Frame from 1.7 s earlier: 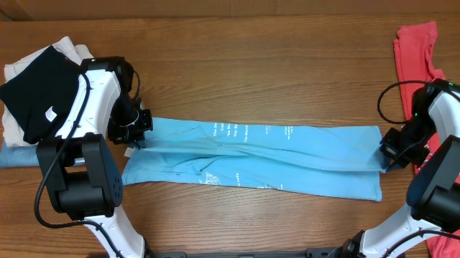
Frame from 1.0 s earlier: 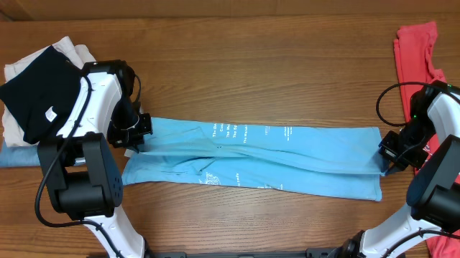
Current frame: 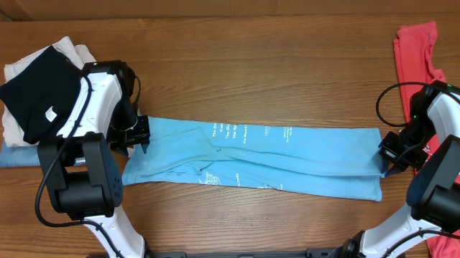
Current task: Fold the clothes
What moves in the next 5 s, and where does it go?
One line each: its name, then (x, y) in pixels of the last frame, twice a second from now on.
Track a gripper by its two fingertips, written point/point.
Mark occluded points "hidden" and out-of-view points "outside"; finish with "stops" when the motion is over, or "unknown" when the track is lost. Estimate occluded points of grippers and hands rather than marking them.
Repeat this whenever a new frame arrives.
light blue t-shirt: (252, 157) (252, 157) (252, 157) (252, 157) (252, 157) (252, 157) (255, 156) (262, 154) (264, 152) (249, 153) (247, 153)
robot's left gripper: (129, 156)/(145, 152) (133, 150)/(143, 148) (133, 148)/(143, 146) (132, 148)/(144, 146) (131, 148)/(145, 145) (131, 148)/(145, 145) (132, 147)/(144, 144) (134, 147)/(145, 144) (139, 144)/(150, 141) stops
robot's right gripper: (384, 174)/(386, 175) (384, 173)/(386, 174) (381, 181)/(381, 181) (372, 178)/(385, 187) (373, 150)/(399, 166) (357, 160)/(385, 176) (358, 165)/(359, 165) (391, 147)/(392, 147) (350, 128)/(351, 128) (297, 135)/(298, 135) (281, 144)/(282, 144)

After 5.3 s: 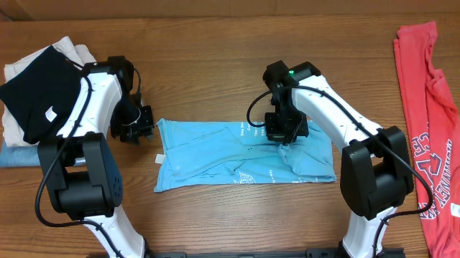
light blue t-shirt: (245, 153) (245, 153) (244, 153) (244, 153) (244, 153) (244, 153) (244, 153) (246, 153) (218, 153) (192, 144) (200, 148)
robot's left gripper: (140, 144)/(151, 140) (140, 144)/(151, 140) (140, 144)/(151, 140) (140, 144)/(151, 140) (140, 144)/(151, 140) (142, 142)/(165, 136) (155, 149)/(176, 145) (179, 156)/(184, 156) (148, 153)/(148, 153) (129, 117)/(130, 117) (196, 128)/(197, 128)
robot's right gripper: (279, 145)/(280, 145) (261, 150)/(276, 150) (273, 148)/(290, 147) (266, 161)/(282, 159) (258, 178)/(272, 178) (267, 134)/(285, 134) (303, 121)/(323, 124) (310, 121)/(330, 125) (313, 121)/(333, 125) stops

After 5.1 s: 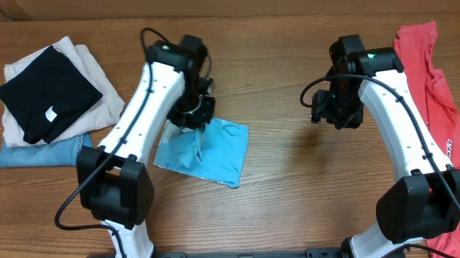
robot's left gripper: (201, 130)/(202, 130) (210, 135)/(212, 136) (218, 136)/(229, 137) (207, 137)/(219, 138) (167, 135)/(180, 133) (180, 161)/(190, 159) (191, 161)/(203, 160) (200, 167)/(211, 167) (219, 161)/(228, 161) (192, 139)/(205, 141) (163, 132)/(178, 130)
robot's right gripper: (313, 122)/(335, 125) (313, 123)/(335, 126) (313, 123)/(335, 127) (308, 122)/(329, 125) (247, 127)/(267, 121) (227, 143)/(244, 132) (229, 143)/(246, 133) (254, 121)/(275, 118) (262, 122)/(283, 118) (243, 129)/(264, 125) (219, 171)/(238, 162)

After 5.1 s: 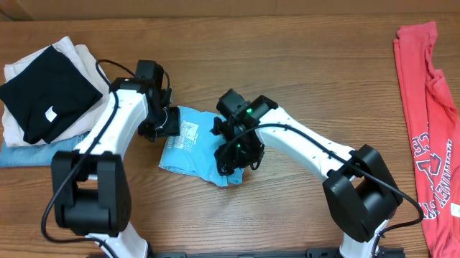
robot's right gripper: (221, 174)/(238, 166) (216, 172)/(232, 164) (214, 174)/(230, 168) (228, 176)/(228, 176) (261, 154)/(261, 154) (240, 177)/(246, 175) (261, 161)/(270, 159) (239, 132)/(253, 129) (238, 132)/(252, 129) (247, 125)/(247, 125) (265, 117)/(274, 117)

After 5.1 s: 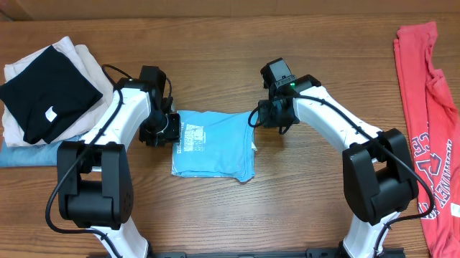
light blue t-shirt: (214, 144) (214, 144) (214, 144) (213, 147) (211, 156) (219, 153) (220, 153) (220, 153) (220, 156) (204, 142) (168, 120)
robot's left gripper: (165, 144)/(179, 143) (162, 126)/(181, 125) (177, 89)/(194, 89) (183, 119)/(199, 119) (171, 155)/(182, 154) (172, 163)/(183, 162) (183, 111)/(208, 111) (202, 117)/(221, 118) (225, 135)/(228, 135) (205, 111)/(206, 111) (155, 86)/(157, 86)
robot's right gripper: (266, 121)/(274, 120) (255, 141)/(263, 141) (227, 167)/(237, 165) (233, 179)/(246, 176) (255, 170)/(269, 168) (276, 143)/(292, 143) (280, 143)/(296, 142) (280, 143)/(297, 142) (281, 146)/(298, 145) (283, 147)/(299, 146) (291, 143)/(308, 144)

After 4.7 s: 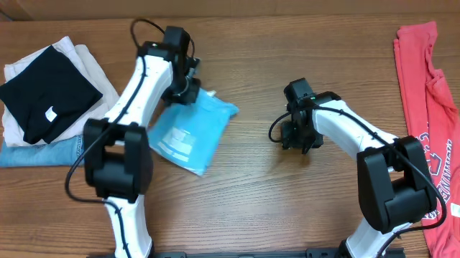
light blue t-shirt: (193, 131) (151, 112) (109, 93) (81, 83) (60, 80) (47, 82) (46, 87) (45, 92) stops
robot's left gripper: (186, 101)/(188, 101) (139, 81)/(140, 81) (98, 67)/(100, 67) (62, 54)/(64, 54) (21, 61)/(23, 61) (7, 69)/(11, 67) outside/(18, 69) (28, 42)/(68, 27) (123, 58)/(157, 57) (117, 85)/(155, 88) (100, 151)/(148, 154)
robot's right gripper: (286, 145)/(302, 145) (292, 143)/(309, 144) (292, 145)/(309, 146) (292, 145)/(309, 146) (293, 146)/(310, 146) (293, 146)/(310, 146) (293, 146)/(310, 147) (287, 123)/(309, 123) (282, 60)/(319, 60) (310, 72)/(352, 75) (333, 128)/(374, 133)

